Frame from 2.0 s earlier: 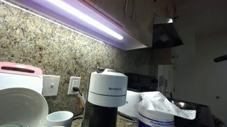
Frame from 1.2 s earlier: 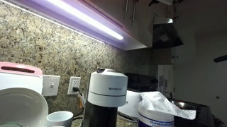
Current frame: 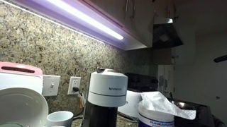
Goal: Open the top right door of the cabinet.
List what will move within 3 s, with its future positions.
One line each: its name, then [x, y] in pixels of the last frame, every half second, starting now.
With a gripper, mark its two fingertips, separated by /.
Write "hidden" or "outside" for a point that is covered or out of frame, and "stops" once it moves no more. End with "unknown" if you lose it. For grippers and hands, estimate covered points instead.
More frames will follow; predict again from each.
cabinet door with metal handle: [140, 17] [140, 17] [140, 17] [140, 17] [140, 17] [146, 17] [153, 17]
robot gripper: outside [132, 6]/[144, 11] [131, 6]/[140, 9] [130, 6]/[136, 8] [132, 6]/[135, 7] outside outside

